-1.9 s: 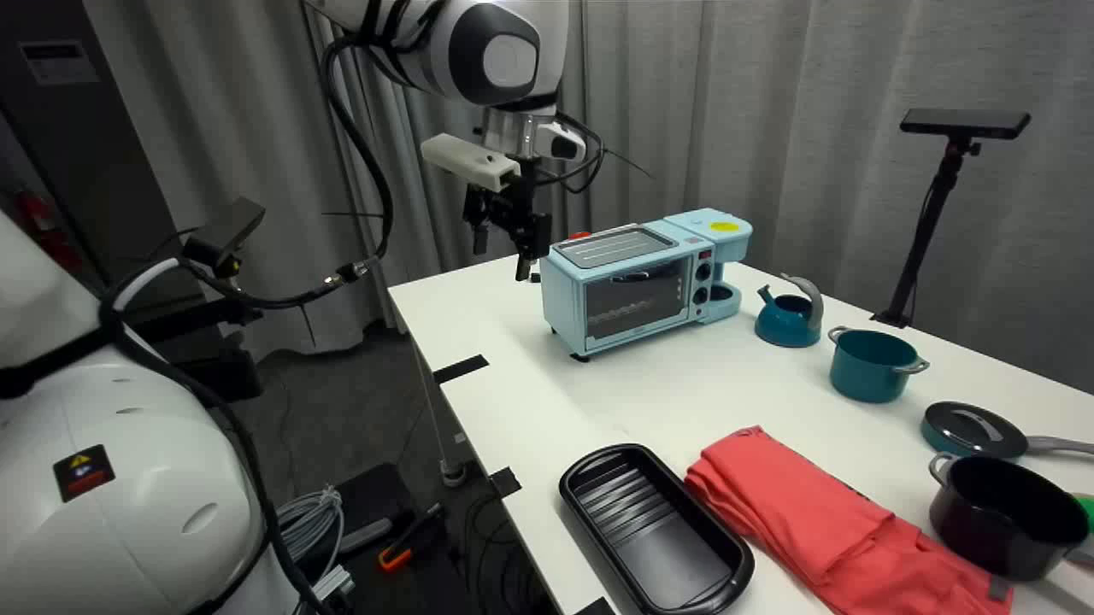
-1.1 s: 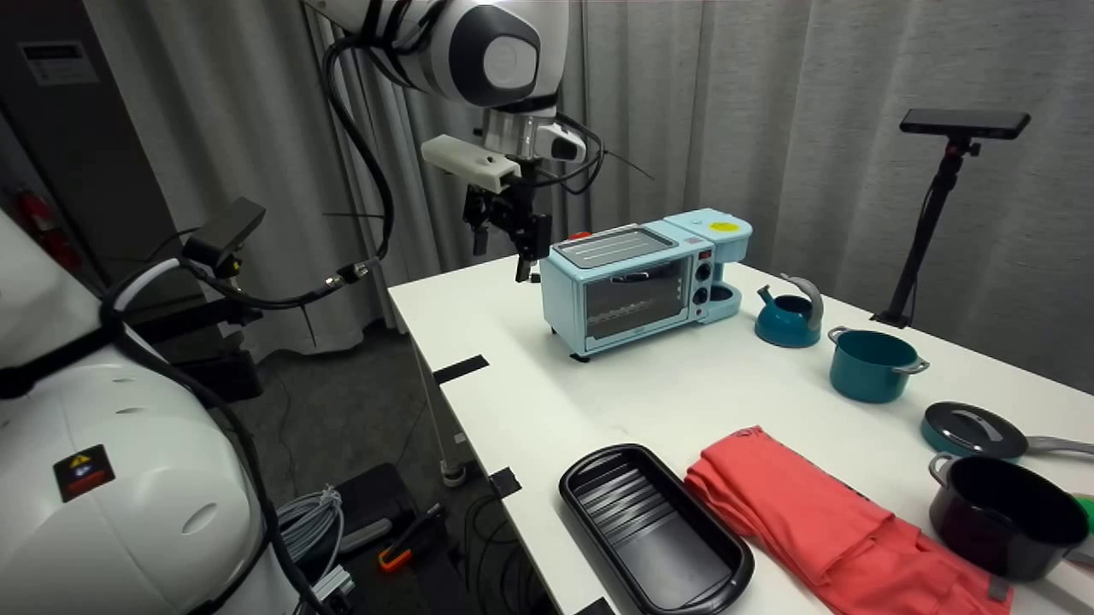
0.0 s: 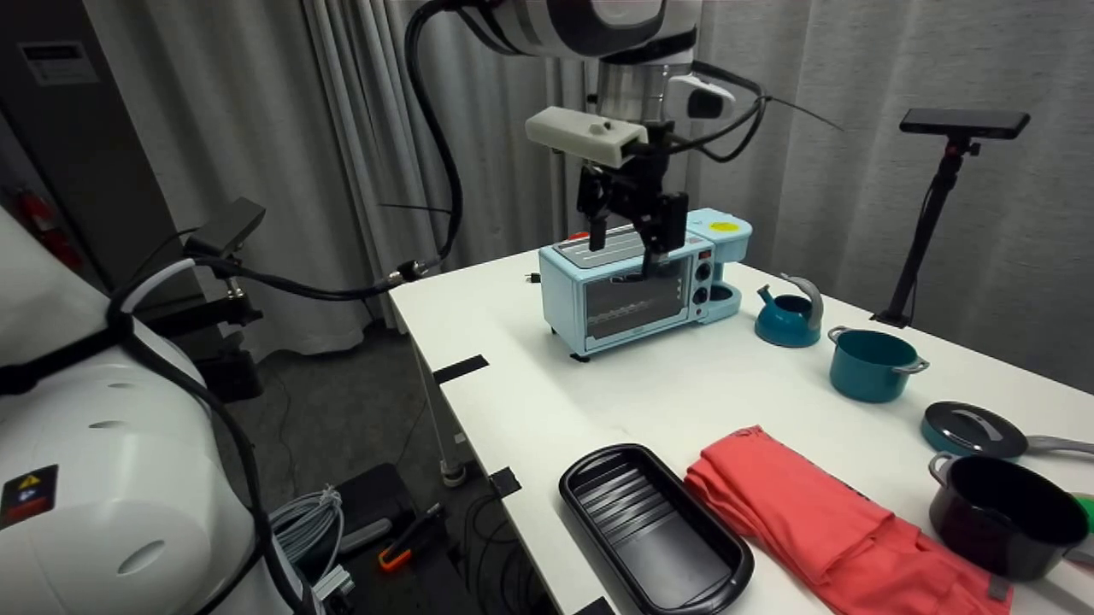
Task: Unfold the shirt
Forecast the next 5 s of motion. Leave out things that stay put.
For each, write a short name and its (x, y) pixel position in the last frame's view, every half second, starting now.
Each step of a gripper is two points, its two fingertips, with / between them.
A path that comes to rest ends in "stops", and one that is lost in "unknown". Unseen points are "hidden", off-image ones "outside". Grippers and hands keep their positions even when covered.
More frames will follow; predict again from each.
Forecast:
gripper: (647, 277)/(599, 251) (731, 299)/(674, 265) (730, 301)/(673, 267) (735, 313)/(679, 278) (794, 393)/(737, 347) (840, 488)/(784, 429) (867, 550)/(817, 481) (837, 580)/(797, 507) (813, 572)/(787, 522) (799, 530)/(794, 521) (804, 476)/(799, 470)

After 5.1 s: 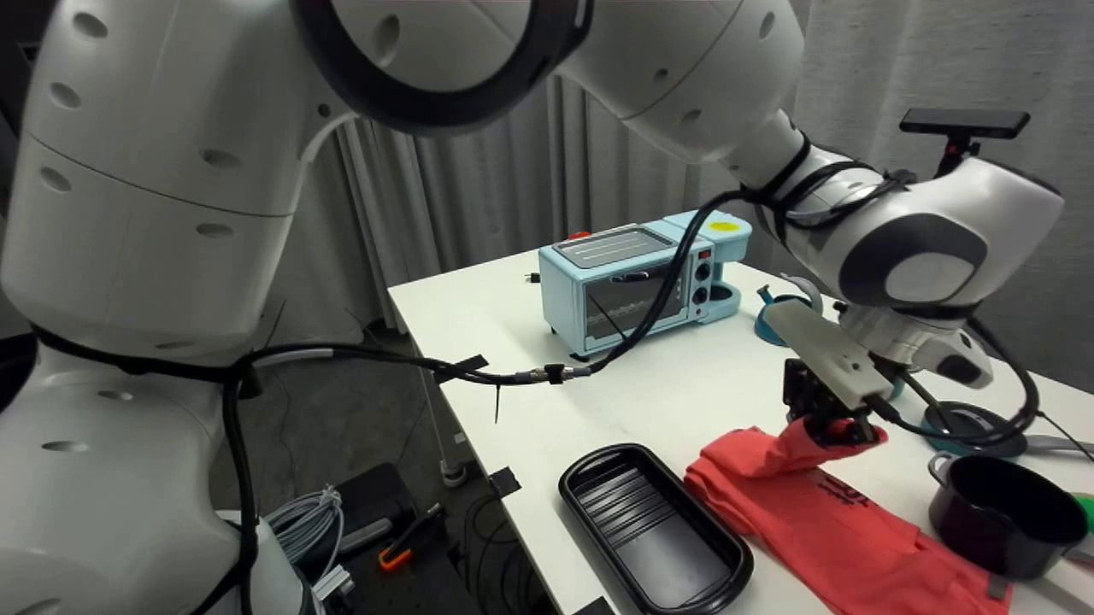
red shirt: (831, 524) (820, 507) (808, 501) (801, 505) stops
gripper: (793, 453)/(788, 447) (716, 406)/(712, 401) (653, 378)/(649, 374) (632, 371)/(616, 354) (646, 369)/(609, 334) (693, 382)/(651, 344) (779, 408)/(728, 362) (872, 462)/(814, 402) (937, 551)/(872, 475) outside/(900, 534) outside/(880, 545)

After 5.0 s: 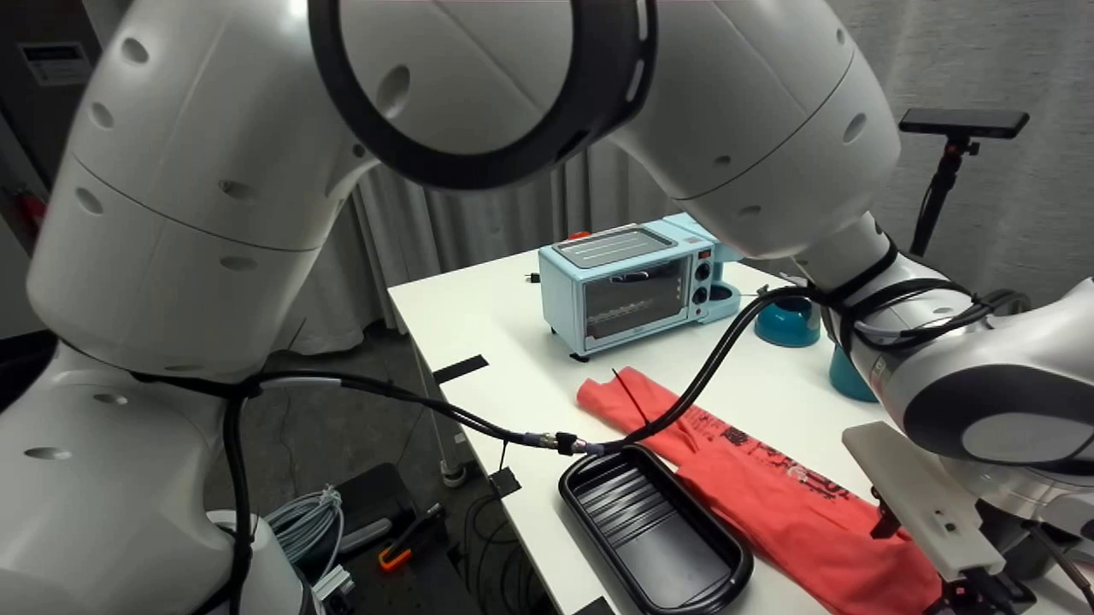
red shirt: (798, 507) (798, 507) (795, 502) (791, 496) (787, 490) stops
gripper: outside/(880, 545) (905, 590)/(872, 542) (894, 561)/(892, 557) (876, 480)/(874, 478) (787, 399)/(786, 397) (695, 352)/(694, 351) (642, 326)/(638, 322) (633, 318)/(617, 303) (666, 328)/(624, 295) (697, 322)/(647, 287) (702, 303)/(646, 265)

